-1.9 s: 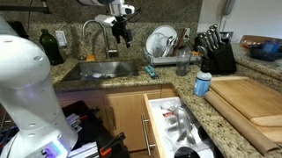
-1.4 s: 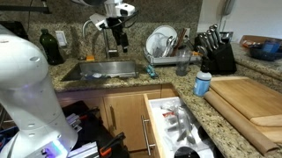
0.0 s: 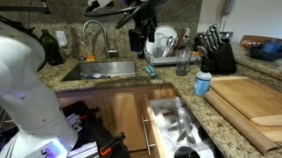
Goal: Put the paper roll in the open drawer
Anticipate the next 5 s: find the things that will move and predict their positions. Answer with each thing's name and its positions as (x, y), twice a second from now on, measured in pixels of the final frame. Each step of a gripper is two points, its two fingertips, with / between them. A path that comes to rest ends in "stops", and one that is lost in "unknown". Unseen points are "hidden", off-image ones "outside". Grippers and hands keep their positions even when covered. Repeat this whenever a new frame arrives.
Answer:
black two-finger gripper: (141, 58)/(152, 42) (148, 68)/(166, 47) (177, 90)/(207, 70) (197, 113)/(232, 94) (225, 130)/(268, 120) (233, 134)/(275, 125) (253, 132)/(280, 123) (253, 136)/(280, 128) (264, 134)/(280, 127) (254, 137)/(280, 131) (248, 141)/(280, 134)

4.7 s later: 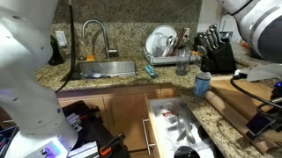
brown paper roll: (239, 122) (238, 122) (235, 122) (235, 123) (236, 124) (226, 114) (207, 119) (199, 124) (191, 129) (192, 130) (181, 140)
black two-finger gripper: (250, 139)/(280, 133) (247, 142)/(278, 135) (244, 144)/(272, 137) (246, 143)/(268, 138) (252, 141)/(265, 138) (242, 136)/(256, 133) (223, 138)/(234, 136) (210, 141)/(221, 138) (197, 144)/(207, 140) (201, 140)/(215, 136) (195, 134)/(221, 136)

